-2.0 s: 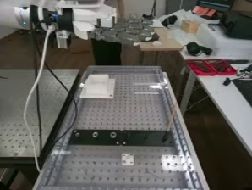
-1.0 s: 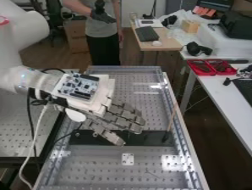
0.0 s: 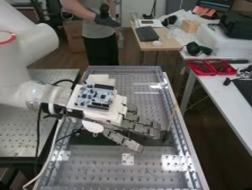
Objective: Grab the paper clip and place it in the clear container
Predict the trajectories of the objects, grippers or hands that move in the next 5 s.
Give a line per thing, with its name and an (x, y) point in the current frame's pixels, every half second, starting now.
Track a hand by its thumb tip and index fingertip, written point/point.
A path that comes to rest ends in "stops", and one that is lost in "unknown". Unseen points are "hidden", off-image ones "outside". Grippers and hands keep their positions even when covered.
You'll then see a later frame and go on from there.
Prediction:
five-fingered robot hand: (127, 119)/(137, 113) (127, 132)/(136, 126) (135, 139)/(144, 132) (138, 145)/(147, 139) (137, 150)/(146, 144) (137, 151)/(145, 145) (137, 152)/(146, 146) (138, 152)/(146, 147) (137, 153)/(146, 148) (138, 153)/(146, 148) (139, 151)/(147, 146)
human hand in black glove on the left: (115, 22)/(120, 25) (116, 27)/(122, 30) (118, 30)/(124, 34) (119, 34)/(125, 37) (120, 36)/(126, 39) (120, 36)/(126, 40) (120, 37)/(127, 40) (120, 37)/(127, 40) (121, 37)/(127, 41) (121, 37)/(127, 40) (119, 36)/(125, 40)

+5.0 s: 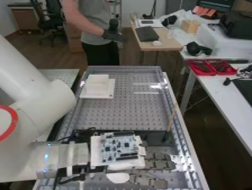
five-fingered robot hand: (139, 151)/(147, 146) (138, 151)/(146, 146) (137, 147)/(145, 141) (134, 135)/(143, 129) (128, 80)/(138, 72) (136, 49)/(146, 43) (145, 56)/(156, 50) (148, 67)/(159, 62) (146, 69)/(159, 64) (143, 53)/(157, 45) (139, 39)/(154, 30)
human hand in black glove on the left: (119, 36)/(125, 40) (120, 37)/(126, 40) (120, 33)/(127, 36) (120, 24)/(127, 25) (118, 8)/(124, 9) (122, 7)/(129, 8) (125, 13)/(131, 14) (125, 15)/(131, 17) (123, 12)/(129, 13) (119, 5)/(126, 5) outside
bare human hand on the right: outside outside outside (117, 38)/(117, 43) (117, 38)/(118, 43) outside outside (122, 32)/(124, 36) (131, 31)/(135, 34) (136, 30)/(141, 33) outside

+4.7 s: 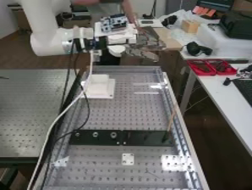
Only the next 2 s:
five-fingered robot hand: (141, 41)/(155, 32) (137, 37)/(153, 30) (133, 32)/(152, 28) (127, 33)/(145, 27) (118, 32)/(136, 26)

